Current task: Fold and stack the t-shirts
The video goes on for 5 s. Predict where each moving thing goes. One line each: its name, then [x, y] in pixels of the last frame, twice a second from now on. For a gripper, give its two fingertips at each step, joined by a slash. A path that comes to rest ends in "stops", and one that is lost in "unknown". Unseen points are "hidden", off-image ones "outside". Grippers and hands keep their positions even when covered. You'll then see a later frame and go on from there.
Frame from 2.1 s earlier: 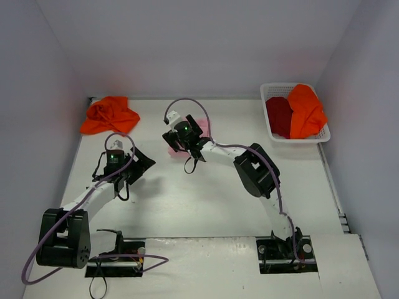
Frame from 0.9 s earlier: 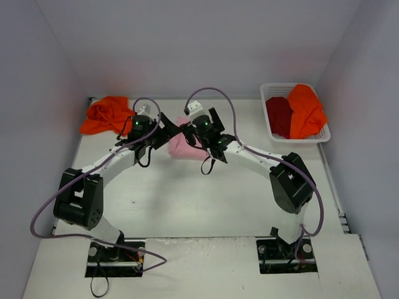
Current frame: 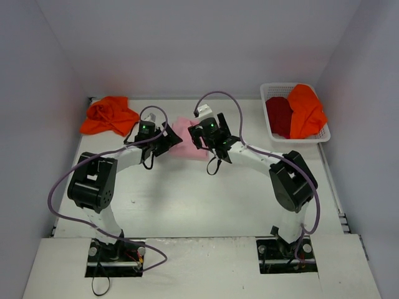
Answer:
left gripper: [166, 123]/[182, 140] [163, 120]/[178, 137] [161, 121]/[175, 139] [161, 118]/[176, 135] [162, 117]/[177, 134] [163, 116]/[179, 132] [164, 116]/[181, 131] [164, 117]/[183, 130] [164, 118]/[184, 131] [165, 120]/[186, 132] [165, 124]/[186, 135]
right gripper: [190, 128]/[220, 113] [190, 130]/[219, 116] [191, 132]/[221, 119] [190, 133]/[219, 120] [190, 131]/[219, 119] [189, 132]/[217, 120] [189, 133]/[217, 122] [188, 133]/[215, 121] [187, 131]/[214, 120] stops

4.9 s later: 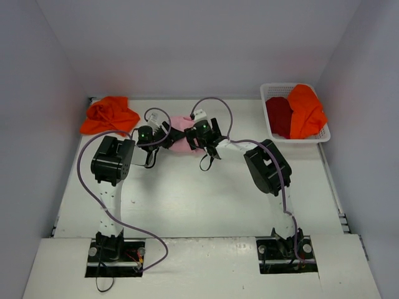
pink t-shirt: [185, 135] [185, 137] [184, 141] [178, 141] [167, 131] [149, 110] [135, 99] [129, 91] [126, 86] [121, 85] [116, 83]
left gripper: [165, 122]/[186, 134] [167, 129]/[186, 139] [172, 138]/[183, 145] [173, 140]/[177, 143] [163, 129]/[167, 132] [148, 107]/[151, 110] [134, 96]/[137, 99] [128, 88]/[131, 91] [125, 83]/[128, 86] [120, 81]/[123, 84] [115, 79]/[118, 82]
right gripper: [186, 130]/[213, 118] [187, 130]/[214, 119] [191, 130]/[219, 119] [203, 122]/[235, 112] [207, 131]/[238, 121] [209, 134]/[240, 124] [211, 138]/[242, 129] [213, 141]/[244, 132] stops

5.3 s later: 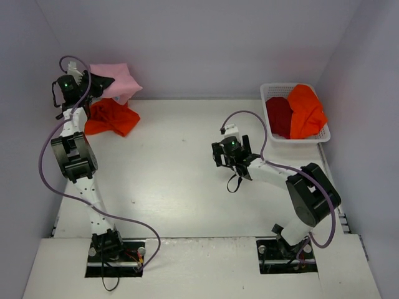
pink t-shirt: [113, 82] [116, 91] [118, 100] [119, 106] [117, 110] [116, 114] [114, 117] stops
left gripper: [112, 78]/[115, 80] [115, 87]/[117, 90] [118, 96]/[120, 99] [115, 101]/[119, 104] [107, 103]/[115, 107] [99, 104]/[111, 109] [87, 102]/[105, 109] [72, 94]/[98, 104] [81, 81]/[107, 94] [123, 95]/[147, 111] [139, 115]/[161, 133]
right gripper: [214, 143]/[245, 135] [215, 144]/[246, 136] [215, 145]/[247, 137] [216, 145]/[247, 137] [216, 145]/[247, 136] [216, 144]/[247, 136] [216, 143]/[247, 136] [216, 143]/[248, 135] [217, 139]/[250, 132] [219, 120]/[255, 116] [233, 107]/[270, 110]

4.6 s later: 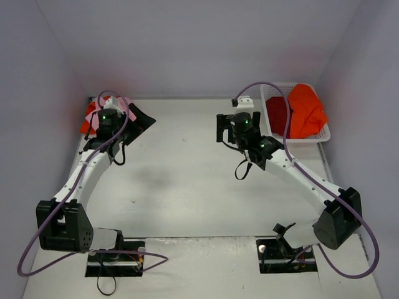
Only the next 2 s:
left gripper: [132, 103]/[155, 121] [141, 119]/[164, 137] [169, 131]/[184, 154] [178, 130]/[189, 154] [176, 127]/[187, 151]
right gripper: [219, 115]/[257, 112] [238, 104]/[275, 109] [241, 104]/[278, 110] [264, 99]/[293, 109] [277, 103]/[304, 114]

